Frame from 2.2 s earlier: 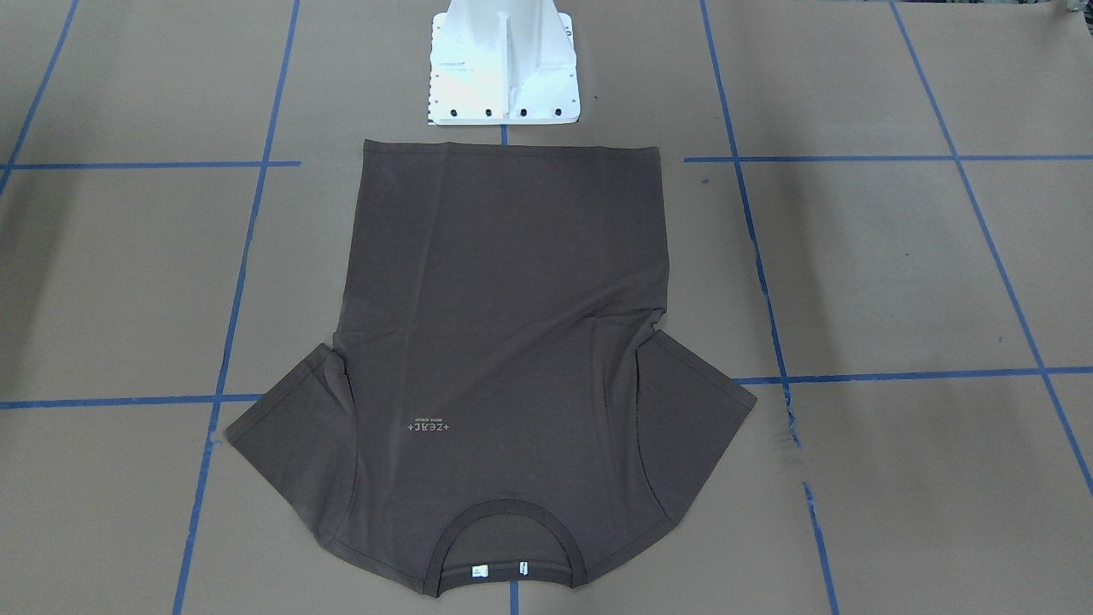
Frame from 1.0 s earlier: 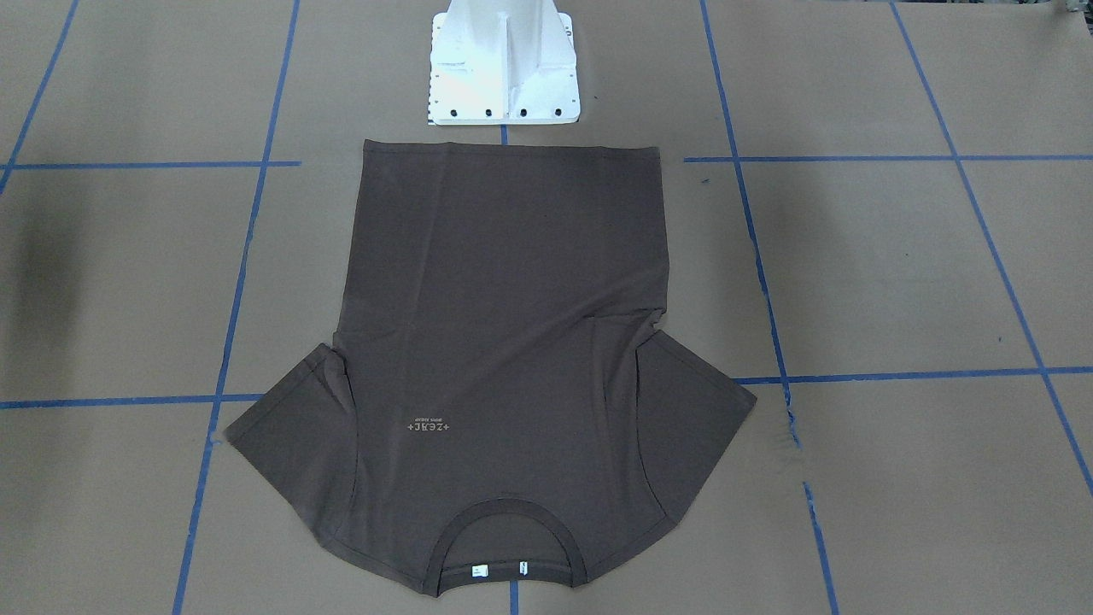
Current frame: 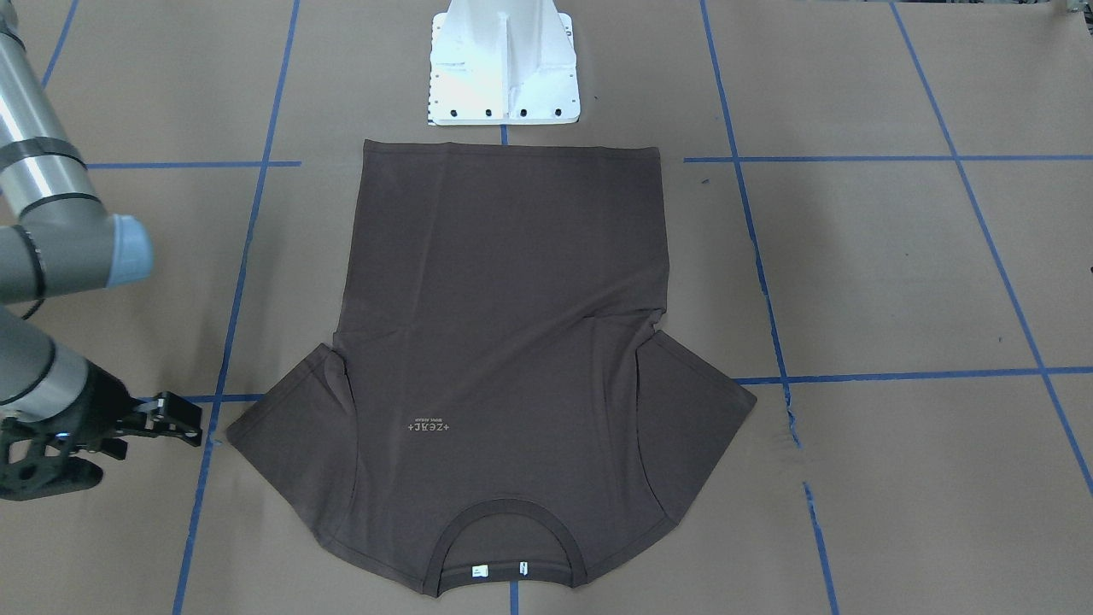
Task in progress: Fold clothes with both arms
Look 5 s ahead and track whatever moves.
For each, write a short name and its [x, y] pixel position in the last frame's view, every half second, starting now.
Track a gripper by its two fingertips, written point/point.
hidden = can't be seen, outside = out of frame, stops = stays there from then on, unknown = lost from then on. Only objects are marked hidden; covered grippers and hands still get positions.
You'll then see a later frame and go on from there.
robot's left gripper: outside outside outside outside outside outside outside outside outside/[1082, 315] [969, 383]/[898, 374] [812, 383]/[752, 387]
robot's right gripper: [199, 444]/[128, 457] [269, 443]/[203, 450] [271, 443]/[206, 447] [264, 445]/[217, 448] [258, 446]/[244, 447] [272, 443]/[272, 444] [352, 447]/[351, 447] [443, 439]/[442, 439] [456, 437]/[419, 446] [388, 417]/[316, 422] [294, 388]/[219, 397]

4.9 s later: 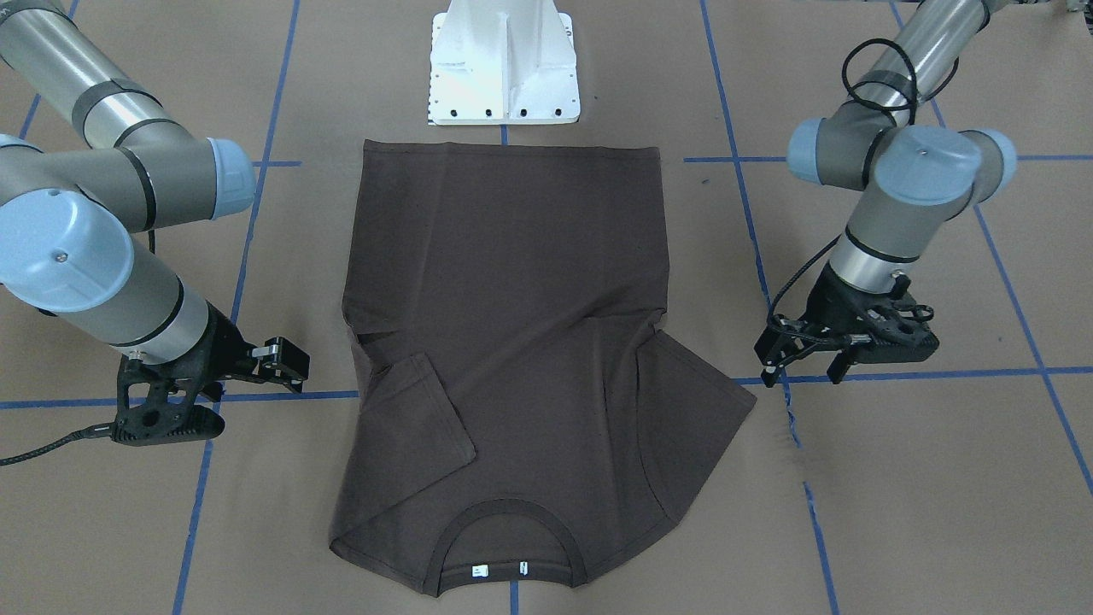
robot's left gripper: [830, 382]/[769, 384] [783, 396]/[726, 403] [778, 405]/[723, 411] [769, 404]/[718, 409] [761, 406]/[723, 410] [750, 408]/[730, 410] [741, 409]/[740, 409] [768, 422]/[767, 423] [763, 428]/[762, 428] [637, 401]/[636, 402] [550, 389]/[549, 389]

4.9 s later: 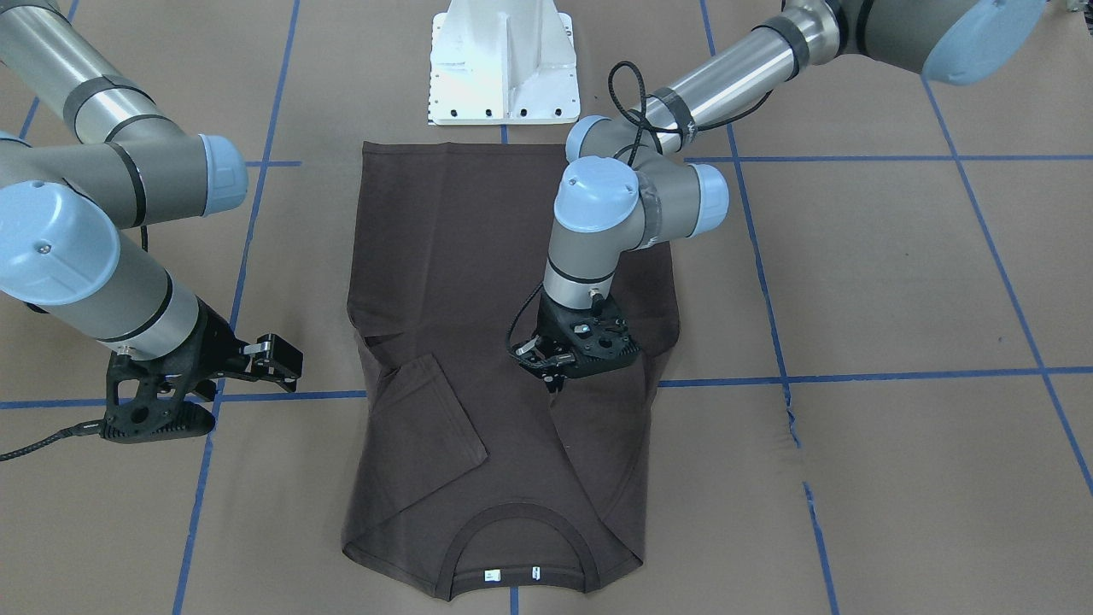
robot's left gripper: [554, 389]/[553, 389] [558, 386]/[535, 391] [607, 338]/[546, 339] [670, 281]/[607, 276] [682, 274]/[618, 269] [680, 270]/[617, 264] [680, 269]/[616, 263] [681, 269]/[617, 263] [682, 269]/[618, 263] [699, 263]/[637, 261] [699, 198]/[648, 205]
robot's right gripper: [292, 388]/[217, 397] [293, 387]/[218, 396] [317, 345]/[250, 348] [367, 225]/[312, 223] [397, 163]/[348, 159] [394, 162]/[349, 157] [392, 161]/[354, 157] [387, 160]/[354, 156] [374, 157]/[371, 156] [374, 154]/[373, 154] [378, 145]/[376, 145]

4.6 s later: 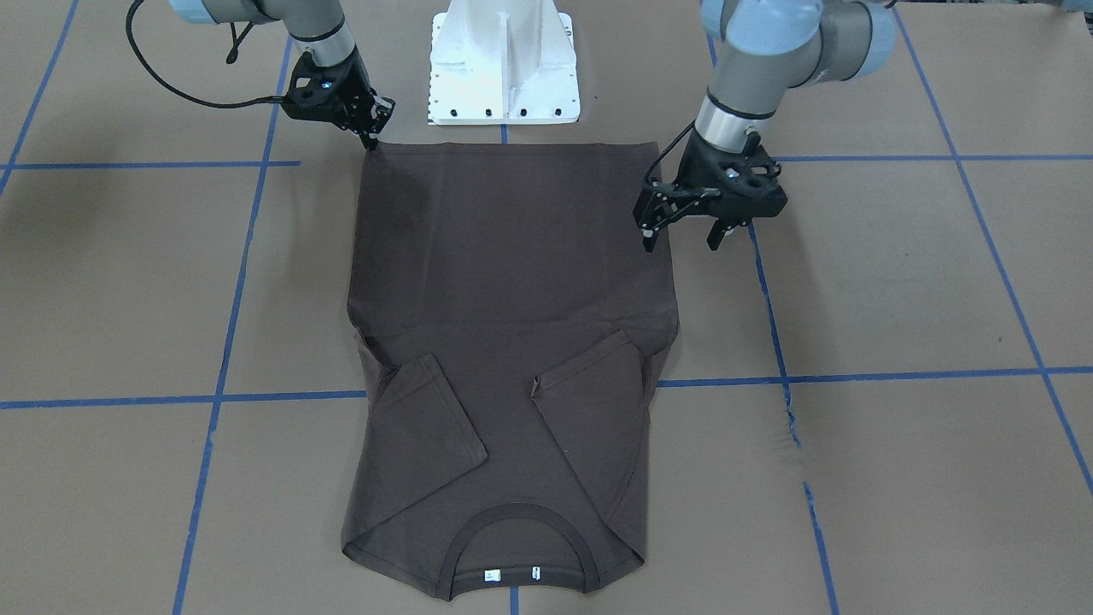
robot's left gripper: [707, 251]/[647, 251] [692, 186]/[643, 195] [664, 148]/[623, 159] [665, 141]/[626, 154] [671, 144]/[633, 156] [667, 145]/[634, 156] [661, 149]/[640, 156] [659, 149]/[640, 156] [653, 151]/[646, 154] [649, 152]/[649, 152] [665, 144]/[634, 155]

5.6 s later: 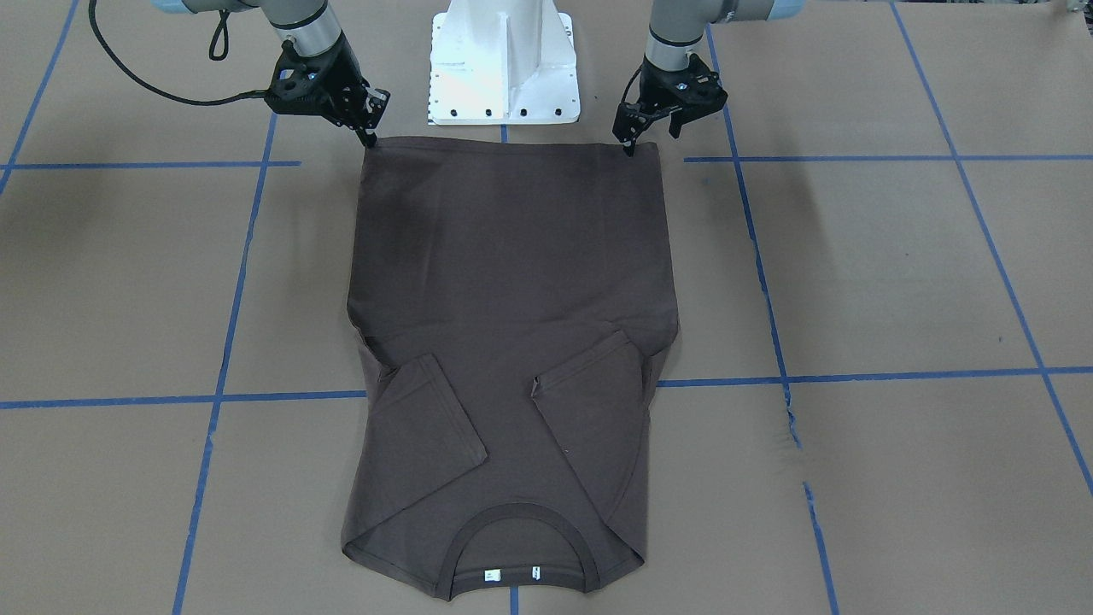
dark brown T-shirt: [507, 359] [507, 359] [507, 359] [507, 359] [506, 354] [504, 347] [504, 343] [504, 339] [504, 335] [504, 348] [504, 358]
robot's left gripper: [670, 139]/[628, 155] [671, 141]/[629, 157] [666, 142]/[628, 157] [649, 152]/[641, 155] [641, 149]/[640, 149] [634, 119]/[633, 119] [624, 57]/[624, 57] [621, 60]/[621, 60] [646, 140]/[646, 140] [666, 226]/[666, 226] [695, 322]/[694, 322]
robot's right gripper: [374, 147]/[373, 147] [374, 148]/[372, 148] [374, 148]/[372, 148] [374, 147]/[372, 147] [373, 147]/[371, 147] [359, 127]/[358, 127] [344, 72]/[343, 72] [341, 94]/[340, 94] [344, 192]/[342, 192] [316, 288]/[315, 288] [313, 354]/[311, 354]

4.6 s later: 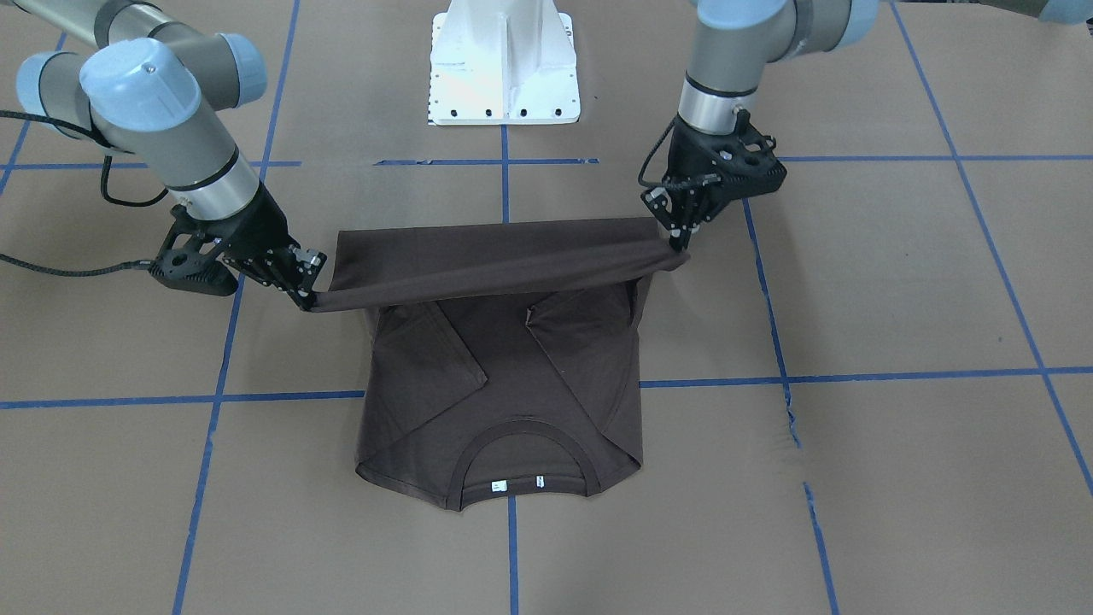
dark brown T-shirt: [504, 352] [504, 360] [504, 366] [505, 368] [505, 370] [506, 371] [506, 371] [504, 369] [503, 367] [486, 343] [433, 271]
robot's left gripper: [676, 248]/[676, 248] [697, 340]/[696, 340] [697, 382]/[696, 383] [696, 393]/[695, 393] [689, 395]/[687, 395] [717, 395]/[665, 408] [709, 384]/[648, 398] [706, 381]/[645, 394] [709, 381]/[648, 394] [708, 380]/[648, 394] [702, 372]/[640, 384]
robot's right gripper: [312, 305]/[310, 305] [318, 366]/[316, 365] [318, 398]/[317, 397] [323, 418]/[322, 418] [332, 429]/[329, 428] [363, 417]/[320, 407] [362, 315]/[306, 307] [369, 279]/[321, 275] [358, 278]/[349, 277] [340, 242]/[339, 242] [325, 120]/[325, 120]

